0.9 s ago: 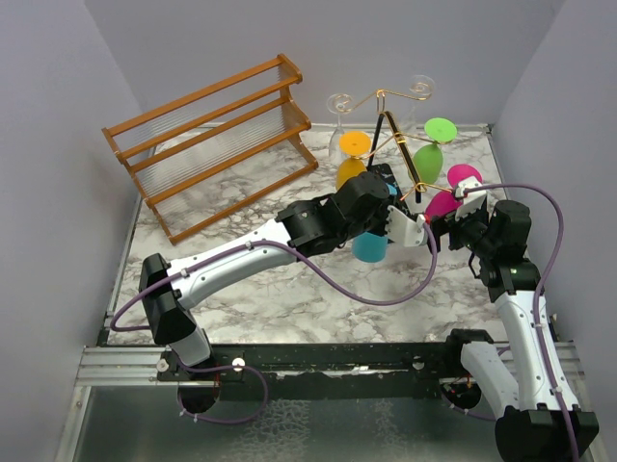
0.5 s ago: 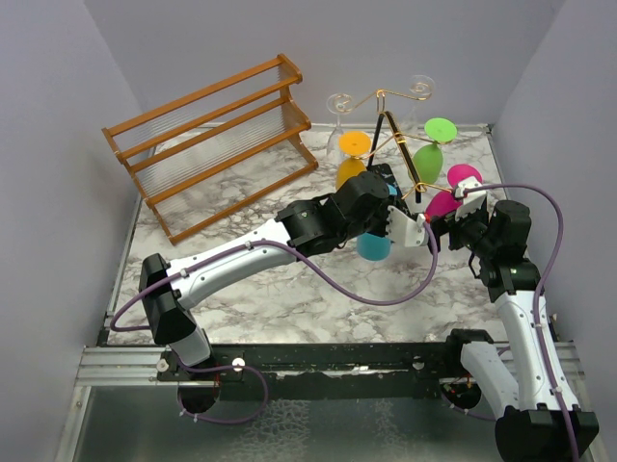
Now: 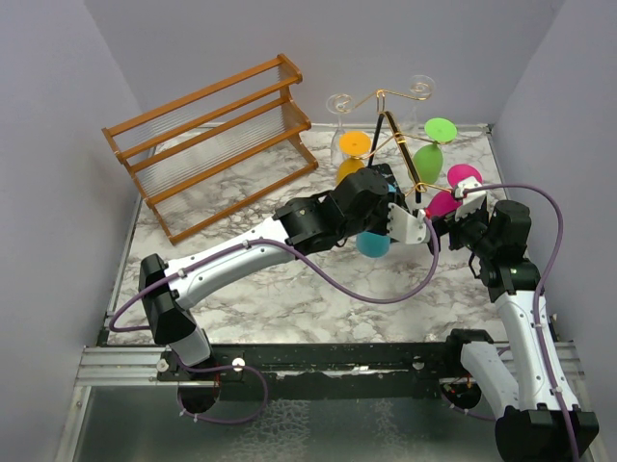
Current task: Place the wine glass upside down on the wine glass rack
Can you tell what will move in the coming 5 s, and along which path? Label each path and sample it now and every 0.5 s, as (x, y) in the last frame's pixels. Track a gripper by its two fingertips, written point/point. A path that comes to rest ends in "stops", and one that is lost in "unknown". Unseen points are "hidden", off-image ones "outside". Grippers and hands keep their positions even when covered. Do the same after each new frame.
robot's left gripper: (383, 195)/(382, 207) (383, 198)/(382, 214) (378, 199)/(377, 220) (335, 192)/(333, 235) (234, 146)/(268, 173) (180, 150)/(225, 163) (160, 157)/(208, 165) (169, 162)/(213, 169) stops
robot's right gripper: (422, 228)/(454, 212) (422, 228)/(454, 212) (422, 228)/(454, 212) (423, 234)/(453, 212) (433, 203)/(466, 175) (447, 159)/(490, 141) (454, 161)/(502, 141) (455, 168)/(501, 151) (454, 173)/(500, 156) (452, 176)/(497, 159) (450, 177)/(495, 160)

